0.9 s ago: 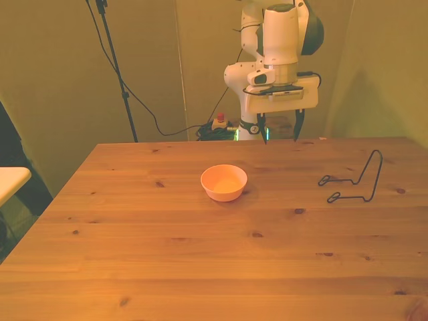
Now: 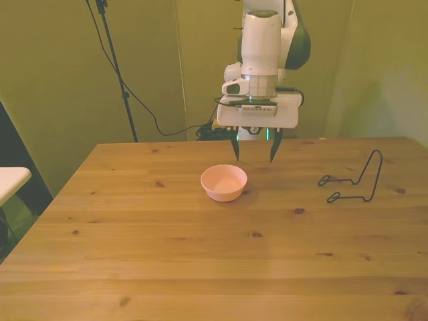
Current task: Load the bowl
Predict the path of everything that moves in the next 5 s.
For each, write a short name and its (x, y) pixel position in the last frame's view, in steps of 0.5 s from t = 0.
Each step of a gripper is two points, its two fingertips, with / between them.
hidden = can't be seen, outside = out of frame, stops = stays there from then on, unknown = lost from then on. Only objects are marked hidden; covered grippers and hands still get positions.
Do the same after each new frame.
pink bowl: (224, 183) (224, 183) (224, 183) (224, 183) (226, 183) (229, 183) (262, 162) (294, 149) (327, 143) (342, 148) (351, 156)
gripper: (239, 158)/(268, 160) (232, 176)/(261, 180) (234, 184)/(262, 188) (236, 186)/(258, 189) (243, 187)/(254, 188) (249, 185)/(250, 185) (277, 156)/(277, 156) (313, 141)/(313, 141) (346, 130)/(346, 130) (362, 133)/(362, 133) (368, 141)/(368, 141)

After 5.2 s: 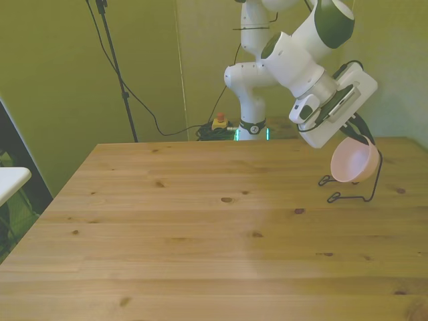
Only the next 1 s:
pink bowl: (355, 159) (357, 165) (355, 171)
gripper: (370, 143)/(370, 143) (370, 148)/(370, 148) (368, 153)/(368, 153)

